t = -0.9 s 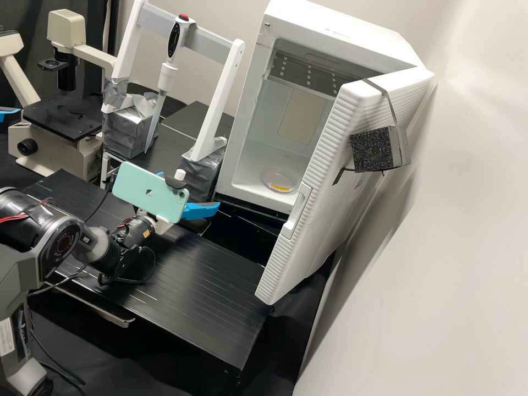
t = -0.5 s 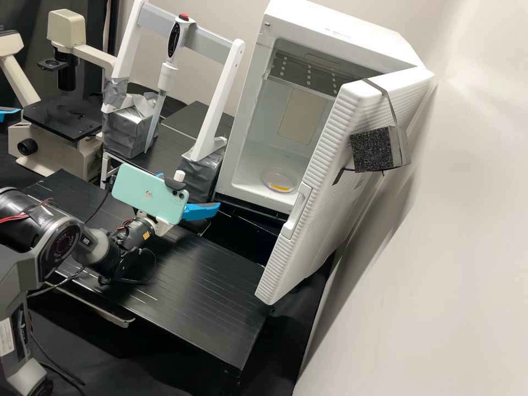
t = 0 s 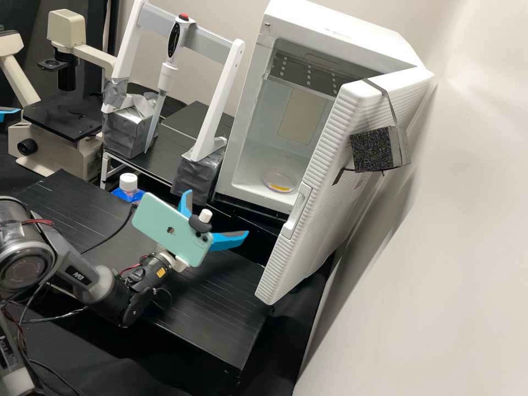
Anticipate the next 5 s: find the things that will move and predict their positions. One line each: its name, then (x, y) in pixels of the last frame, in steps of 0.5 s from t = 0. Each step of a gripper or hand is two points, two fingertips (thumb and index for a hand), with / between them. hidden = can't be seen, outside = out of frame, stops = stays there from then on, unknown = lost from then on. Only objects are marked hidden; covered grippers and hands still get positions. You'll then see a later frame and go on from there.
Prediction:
clear petri dish with yellow contents: (280, 180) (280, 180) (280, 180) (280, 180) (280, 180) (280, 180) (280, 180) (279, 180) (277, 182) (274, 195) (246, 195)
human hand: outside outside outside outside (2, 309)/(1, 299) (6, 317)/(2, 306) (12, 326)/(7, 315) (12, 328)/(7, 318) outside outside outside
robot's right gripper: (250, 237)/(194, 195) (290, 218)/(234, 175) (303, 191)/(250, 154) (304, 184)/(252, 152) (301, 193)/(251, 161) (290, 183)/(260, 166) (289, 188)/(260, 171) (289, 189)/(260, 172) (291, 190)/(261, 173) (299, 205)/(269, 184) (282, 213)/(249, 189)

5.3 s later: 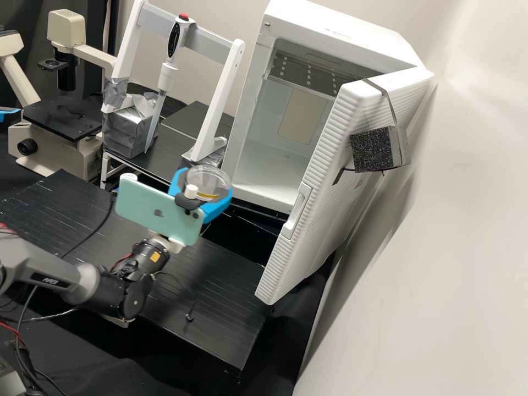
clear petri dish with yellow contents: (206, 183) (104, 135) (68, 112) hidden hidden hidden hidden hidden hidden hidden hidden
robot's right gripper: (230, 194)/(192, 175) (122, 138)/(74, 137) (82, 98)/(33, 100) (82, 94)/(38, 93) (72, 99)/(30, 97) (75, 109)/(36, 107) (77, 110)/(38, 107) (78, 102)/(39, 99) (82, 105)/(44, 102) (94, 109)/(37, 105) (100, 111)/(35, 107)

